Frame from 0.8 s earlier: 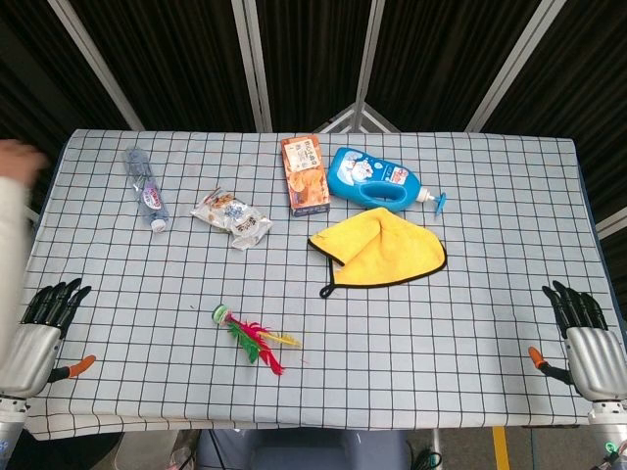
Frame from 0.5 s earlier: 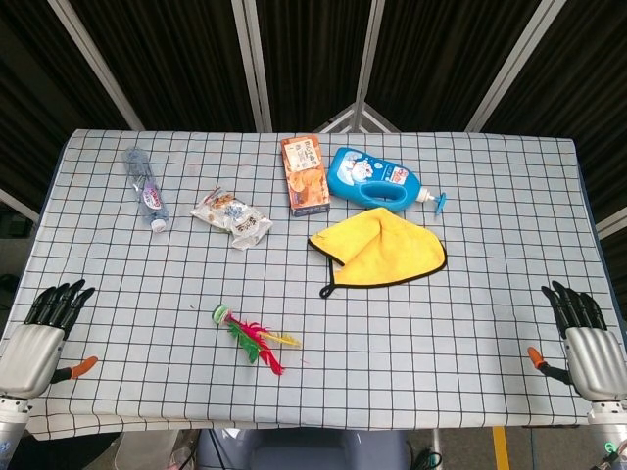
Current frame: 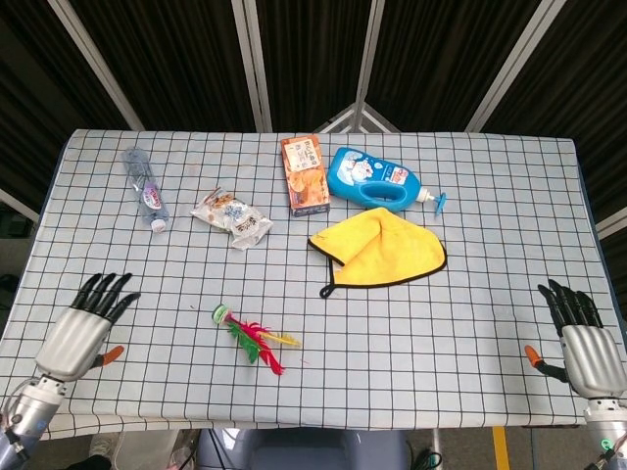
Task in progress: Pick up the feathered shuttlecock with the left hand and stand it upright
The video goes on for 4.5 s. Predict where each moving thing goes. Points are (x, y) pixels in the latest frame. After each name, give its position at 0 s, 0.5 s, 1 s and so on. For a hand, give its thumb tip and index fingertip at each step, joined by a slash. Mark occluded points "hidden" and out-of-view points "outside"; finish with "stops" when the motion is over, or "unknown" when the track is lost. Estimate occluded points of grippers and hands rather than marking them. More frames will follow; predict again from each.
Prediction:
feathered shuttlecock: (252, 337) (252, 337) (252, 337) (251, 338) (242, 330) (223, 316) (222, 308) (223, 311) (223, 310) (217, 310)
left robot hand: (122, 349)/(140, 295) (195, 352)/(208, 321) (254, 353)/(263, 342) (254, 347)/(261, 342) (242, 332)/(245, 327) (218, 313)/(219, 307) (208, 306)/(210, 301) (212, 308)/(212, 303) (209, 308)/(210, 303) (197, 326)/(208, 273)

